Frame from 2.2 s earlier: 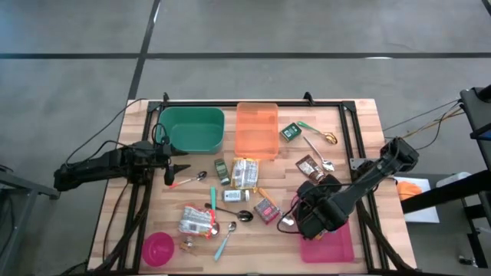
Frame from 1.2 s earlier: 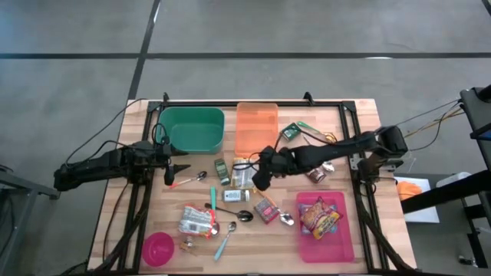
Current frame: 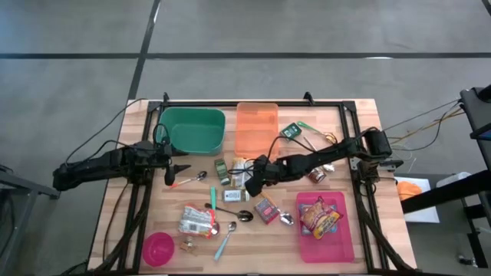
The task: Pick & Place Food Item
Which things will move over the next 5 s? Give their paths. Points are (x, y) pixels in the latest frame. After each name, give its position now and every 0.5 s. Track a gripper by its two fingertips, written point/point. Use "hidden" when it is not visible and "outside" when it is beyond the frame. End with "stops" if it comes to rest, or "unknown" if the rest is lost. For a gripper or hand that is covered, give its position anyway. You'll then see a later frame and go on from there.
yellow and silver snack bag: (244, 173) (242, 173) (240, 174) (244, 174) (253, 177) (265, 180) (277, 193) (288, 203) (303, 217) (317, 230) (323, 240)
robot's right gripper: (250, 183)/(258, 178) (247, 185)/(254, 180) (246, 182)/(246, 182) (247, 180)/(247, 180) (252, 173)/(252, 173) (267, 179)/(267, 179) (279, 192)/(279, 192) (292, 201)/(292, 201) (309, 219)/(309, 219) (325, 234)/(325, 234) (330, 243)/(330, 243)

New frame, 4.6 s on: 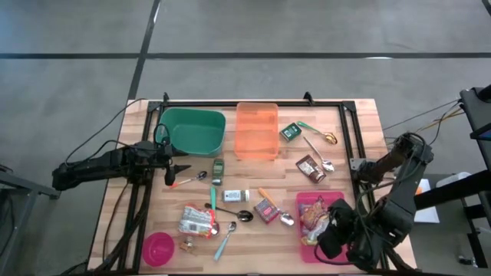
yellow and silver snack bag: (318, 232) (324, 242) (324, 245) (323, 246) (320, 245) (319, 245) (319, 245) (319, 245) (319, 245) (319, 245) hidden
robot's right gripper: (326, 235)/(326, 235) (331, 246)/(331, 246) (329, 252)/(329, 252) (325, 247)/(325, 247) (325, 240)/(325, 240) (315, 236)/(315, 236) (312, 236)/(312, 236) (304, 243)/(310, 239) (303, 247)/(312, 240) (307, 242)/(316, 235) (298, 234)/(303, 223)

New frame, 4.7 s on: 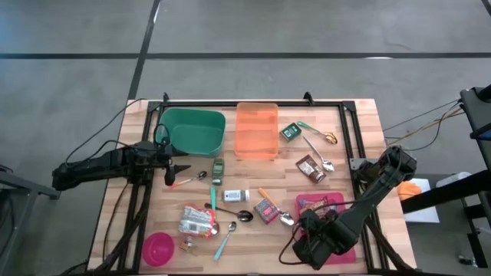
robot's left gripper: (189, 155)/(191, 167) (189, 155)/(191, 167) (189, 155)/(191, 166) (192, 139)/(195, 150) (194, 141)/(195, 152) (202, 164)/(198, 175) (198, 184)/(199, 194) (202, 196)/(204, 204) (210, 204)/(208, 215) (207, 206)/(206, 218) (206, 212)/(206, 216)
robot's right gripper: (305, 240)/(314, 232) (292, 227)/(296, 214) (284, 213)/(287, 201) stops

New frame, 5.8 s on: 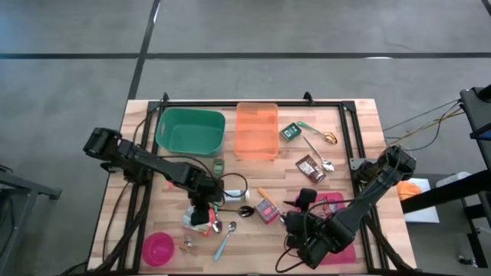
red and silver snack bag: (199, 219) (220, 210) (238, 200) (243, 190) (244, 187) (244, 187) (244, 186) (244, 184) (245, 184) (249, 188) (262, 191)
robot's left gripper: (206, 215)/(206, 215) (227, 201)/(227, 201) (240, 196)/(240, 196) (242, 183)/(242, 183) (245, 182)/(245, 182) (246, 184)/(246, 184) (247, 184)/(247, 184) (247, 184)/(247, 184) (247, 181)/(247, 186) (247, 176)/(247, 191) (243, 174)/(243, 189)
robot's right gripper: (281, 214)/(285, 202) (273, 204)/(280, 194) (263, 187)/(270, 177) (258, 193)/(265, 182) (253, 191)/(259, 179) (249, 188)/(256, 176) (248, 189)/(252, 179) (250, 184)/(250, 184) (250, 185)/(250, 185) (252, 189)/(252, 189) (265, 188)/(265, 188)

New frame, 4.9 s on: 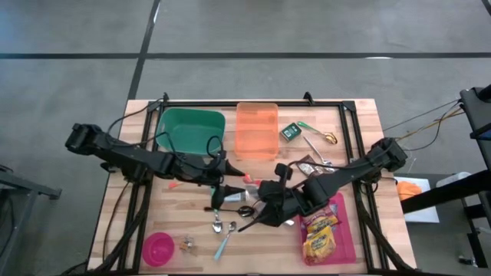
red and silver snack bag: (257, 189) (283, 199) (310, 209) (326, 225) (342, 241) hidden hidden hidden hidden hidden hidden
robot's left gripper: (245, 175)/(245, 190) (239, 171)/(240, 186) stops
robot's right gripper: (260, 189)/(260, 189) (294, 189)/(294, 189) (311, 213)/(311, 213) (336, 237)/(336, 237) (344, 243)/(344, 243) (339, 257)/(339, 257) (338, 258)/(338, 258) (340, 250)/(340, 250) stops

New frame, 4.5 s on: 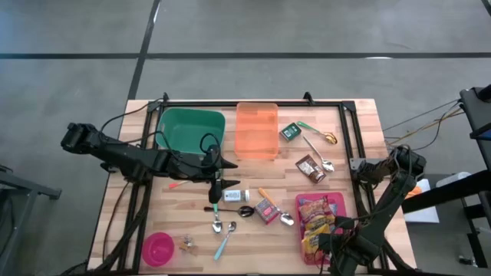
robot's right gripper: (337, 249)/(337, 249) (336, 251)/(336, 251) (336, 251)/(336, 251) (336, 252)/(336, 252) (336, 252)/(336, 252) (336, 253)/(336, 252) (334, 261)/(335, 247) (327, 257)/(322, 240) (311, 239)/(307, 224) (299, 227)/(297, 212) (289, 216)/(287, 201)

